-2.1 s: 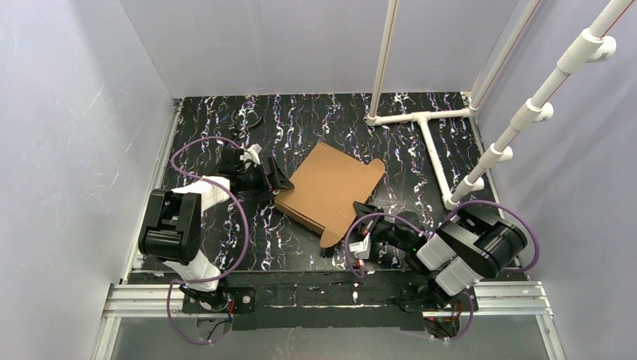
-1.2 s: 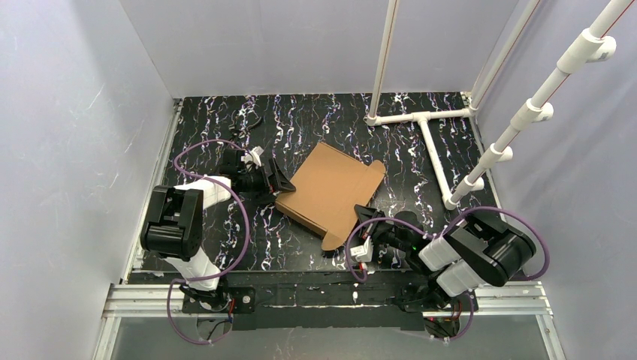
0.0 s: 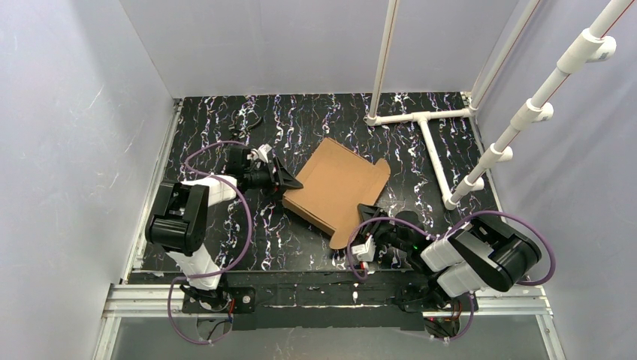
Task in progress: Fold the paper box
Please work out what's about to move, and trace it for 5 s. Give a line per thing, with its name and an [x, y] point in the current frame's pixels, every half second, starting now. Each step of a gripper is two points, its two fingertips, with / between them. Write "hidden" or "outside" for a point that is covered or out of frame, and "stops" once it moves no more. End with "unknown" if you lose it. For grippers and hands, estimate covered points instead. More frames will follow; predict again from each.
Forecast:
brown cardboard box: [336, 190] [315, 154] [293, 149] [305, 150] [318, 165] [323, 185] [323, 197] [327, 195] [330, 191] stops
robot's left gripper: [295, 194]/[302, 188] [271, 161]/[279, 156] [240, 143]/[255, 147] [279, 157]/[288, 171] [304, 171]/[309, 185] [307, 198]/[320, 225] [293, 252]/[296, 253] [283, 221]/[285, 221] [291, 162]/[294, 161] [257, 167]/[263, 165] [291, 214]/[291, 214]
robot's right gripper: [361, 212]/[359, 206] [363, 211]/[362, 192] [346, 182]/[352, 153] [373, 181]/[385, 159] [378, 176]/[392, 155] [378, 179]/[392, 158] [381, 179]/[383, 176] [372, 198]/[372, 198] [352, 234]/[352, 233] [370, 204]/[370, 202] [375, 187]/[375, 187]

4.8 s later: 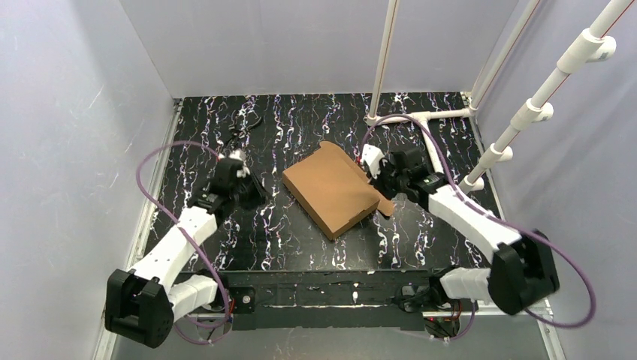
brown cardboard box: [332, 190] [329, 190] [321, 191] [320, 191] [320, 191] [320, 191] [320, 192] [316, 195] [313, 197] [309, 199] [303, 203]
robot's left gripper: [271, 197]/[272, 197] [295, 202]/[296, 202] [280, 178]/[281, 178] [255, 166]/[278, 167] [270, 168]/[290, 173] [271, 180]/[290, 181] [272, 184]/[292, 186] stops
robot's right gripper: [375, 186]/[375, 186] [362, 198]/[362, 198] [339, 225]/[339, 225] [362, 207]/[371, 187] [358, 190]/[369, 172] [361, 181]/[377, 172] [356, 165]/[372, 160] [356, 163]/[366, 160] [357, 169]/[365, 166] [357, 169]/[361, 166] [353, 173]/[356, 171]

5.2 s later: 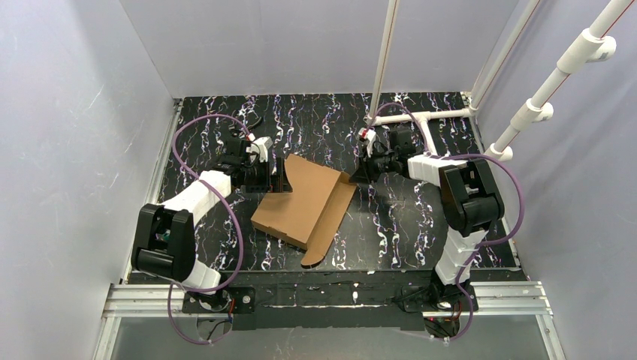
robot's left gripper: [271, 188]/[291, 190] [270, 189]/[291, 190] [269, 188]/[290, 189] [269, 188]/[290, 189] [271, 190]/[290, 191] [273, 190]/[291, 191] [274, 192]/[292, 193] [275, 193]/[293, 194] [276, 194]/[294, 195] [261, 180]/[282, 178] [248, 203]/[264, 197]
robot's right gripper: [348, 180]/[351, 176] [346, 186]/[348, 180] [350, 187]/[351, 185] [350, 186]/[350, 186] [348, 185]/[348, 185] [349, 185]/[349, 185] [347, 185]/[347, 185] [345, 183]/[345, 183] [344, 187]/[345, 181] [351, 190]/[355, 175] [358, 246]/[345, 221]

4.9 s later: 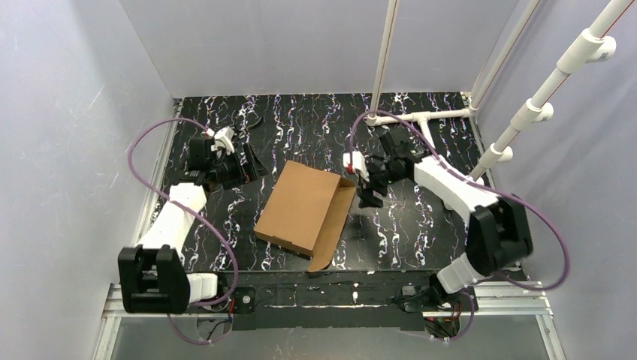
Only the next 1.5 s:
robot's left gripper: [249, 178]/[269, 173] [251, 221]/[266, 210] [252, 230]/[258, 224] [262, 227]/[268, 222]
robot's right gripper: [359, 207]/[358, 185] [345, 263]/[329, 242] [339, 218]/[338, 215] [330, 201]/[330, 199]

